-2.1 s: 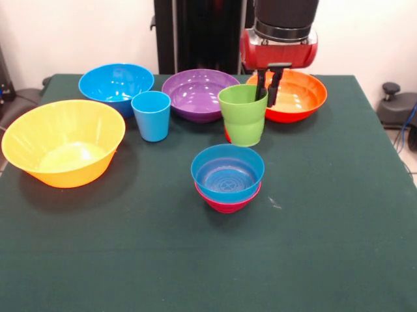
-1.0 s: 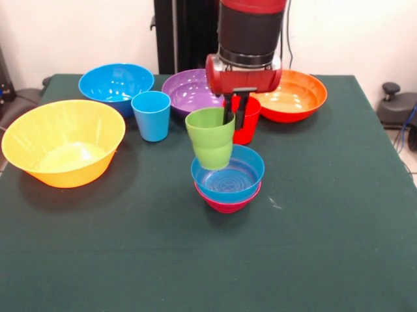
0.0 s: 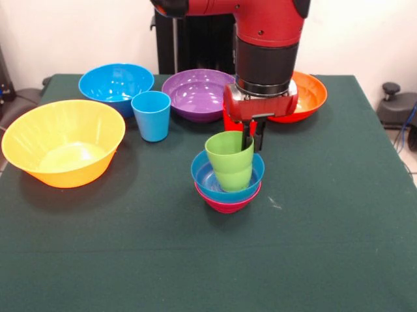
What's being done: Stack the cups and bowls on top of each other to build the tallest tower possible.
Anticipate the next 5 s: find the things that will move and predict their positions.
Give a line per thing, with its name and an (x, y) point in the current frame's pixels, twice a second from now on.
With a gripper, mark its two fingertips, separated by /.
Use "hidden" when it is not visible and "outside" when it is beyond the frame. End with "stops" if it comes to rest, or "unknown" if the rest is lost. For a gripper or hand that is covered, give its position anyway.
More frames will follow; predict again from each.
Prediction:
gripper: (254, 151)/(254, 151) (256, 152)/(256, 152) (252, 146)/(252, 146) (251, 144)/(251, 144) (250, 147)/(250, 147) (250, 149)/(250, 149) (250, 149)/(250, 149) (250, 149)/(250, 149) (259, 148)/(236, 150) (253, 148)/(230, 151) (268, 113)/(244, 116)

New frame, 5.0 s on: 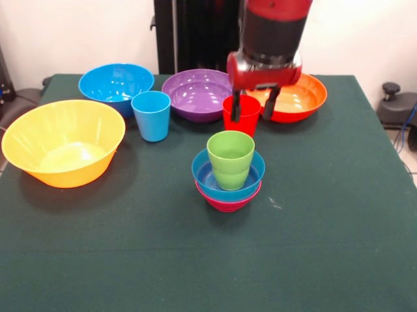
gripper: (268, 113)/(244, 115) (282, 97)/(258, 99) (283, 92)/(260, 95) (284, 90)/(261, 93) (297, 85)/(277, 90) (304, 83)/(285, 89) (329, 91)/(311, 98) (340, 91)/(324, 100) (335, 92)/(319, 101) (331, 99)/(315, 106) (330, 94)/(314, 100)

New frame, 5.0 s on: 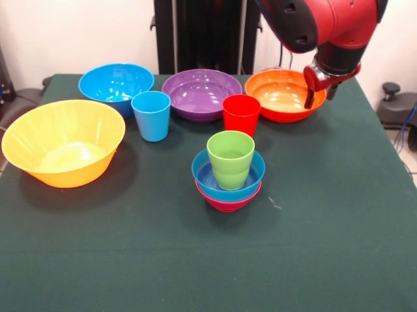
gripper: (329, 98)/(313, 105) (352, 70)/(334, 71) (352, 65)/(334, 64) (332, 72)/(313, 70) (321, 78)/(302, 77) (320, 90)/(301, 89) (320, 90)/(301, 90) (323, 90)/(304, 89) (325, 90)/(306, 89) (328, 89)/(309, 89) (332, 90)/(314, 90)

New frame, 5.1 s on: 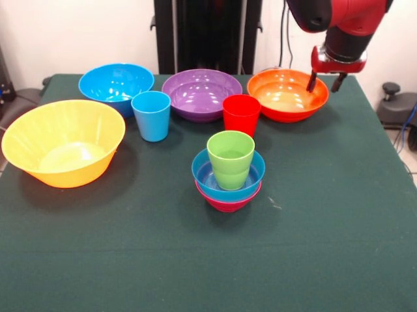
orange bowl: (288, 96) (288, 96) (300, 87) (291, 94) (288, 96) (288, 96) (290, 96) (291, 96) (300, 95) (312, 82) (322, 62)
gripper: (332, 91)/(314, 91) (333, 103)/(315, 103) (333, 108)/(316, 108) (332, 107)/(314, 107) (333, 107)/(316, 107) (335, 107)/(317, 106) (327, 106)/(325, 106) (328, 105)/(326, 105) (340, 92)/(339, 92) (350, 73)/(350, 73) (366, 49)/(366, 49)

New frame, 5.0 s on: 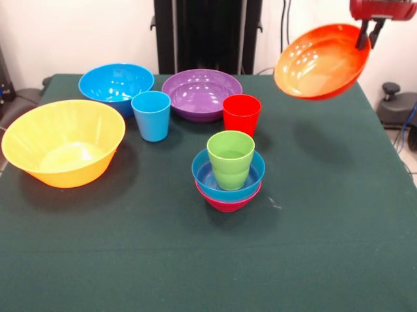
orange bowl: (322, 62) (324, 48) (313, 55) (304, 65) (301, 71) (283, 77) (262, 82) (257, 86) (244, 103) (231, 116) (230, 116)
gripper: (366, 49)/(366, 49) (372, 34)/(372, 34) (363, 40)/(363, 40) (355, 53)/(355, 53) (357, 56)/(357, 56) (340, 59)/(340, 59) (320, 62)/(320, 62) (314, 66)/(314, 66) (300, 80)/(300, 80) (286, 93)/(286, 93) (284, 94)/(284, 94)

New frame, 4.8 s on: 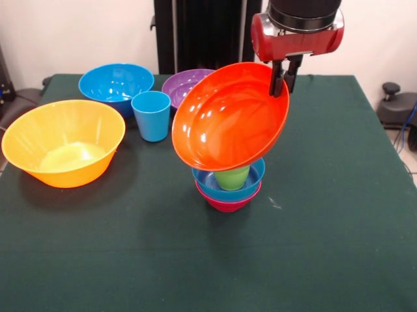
green cup: (231, 160) (231, 160) (231, 160) (231, 160) (231, 160) (231, 160) (231, 160) (231, 160) (231, 160) (231, 159) (240, 158)
orange bowl: (231, 116) (229, 115) (209, 104) (207, 102) (214, 106) (214, 107) (217, 112) (219, 118) (217, 120) (216, 123) (231, 125)
gripper: (284, 94)/(284, 94) (283, 93)/(283, 93) (266, 81)/(266, 81) (258, 80)/(258, 80) (269, 85)/(269, 85) (268, 85)/(268, 85) (268, 86)/(268, 86) (270, 94)/(270, 94) (268, 103)/(268, 103) (268, 106)/(268, 106) (280, 114)/(280, 114)

